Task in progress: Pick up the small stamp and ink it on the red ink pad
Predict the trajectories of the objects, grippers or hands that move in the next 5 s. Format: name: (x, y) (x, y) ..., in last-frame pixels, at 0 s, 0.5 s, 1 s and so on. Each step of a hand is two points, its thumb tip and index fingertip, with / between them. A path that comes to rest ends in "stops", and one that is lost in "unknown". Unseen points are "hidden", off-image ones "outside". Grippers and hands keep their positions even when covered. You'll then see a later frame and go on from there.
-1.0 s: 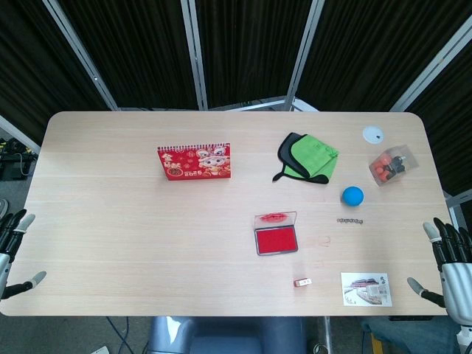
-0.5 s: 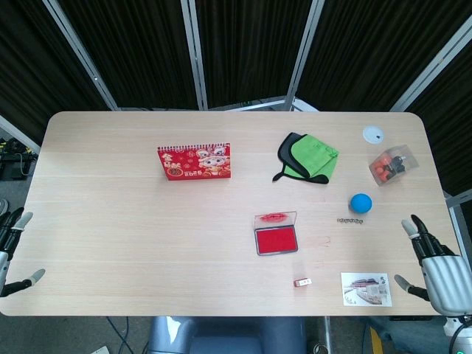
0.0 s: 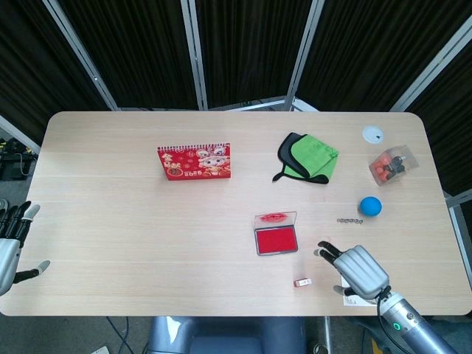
small red and white stamp: (302, 282) (302, 282) (302, 282) (302, 282) (302, 280) (300, 270) (297, 245) (288, 238) (284, 240) (282, 241) (286, 238)
blue ball: (370, 206) (371, 206) (364, 203) (355, 196) (354, 196) (363, 201) (370, 204) (367, 201) (362, 194) (360, 195) (363, 201)
right robot hand: (335, 288)/(316, 252) (315, 291)/(300, 267) (309, 291)/(296, 271) (304, 291)/(292, 274) (304, 286)/(294, 273) (302, 275)/(296, 264) (297, 250)/(294, 239) (287, 242)/(285, 232) (283, 244)/(280, 234) (281, 245)/(278, 236) (285, 242)/(282, 233)

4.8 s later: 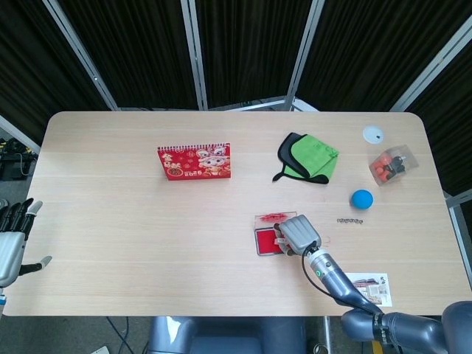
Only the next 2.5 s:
small red and white stamp: (282, 241) (291, 233) (314, 232) (330, 235) (332, 238) (333, 239)
right robot hand: (281, 245)/(278, 236) (290, 237)/(289, 228) (314, 236)/(313, 227) (330, 239)/(328, 230) (333, 243)/(330, 231) (336, 247)/(328, 222)

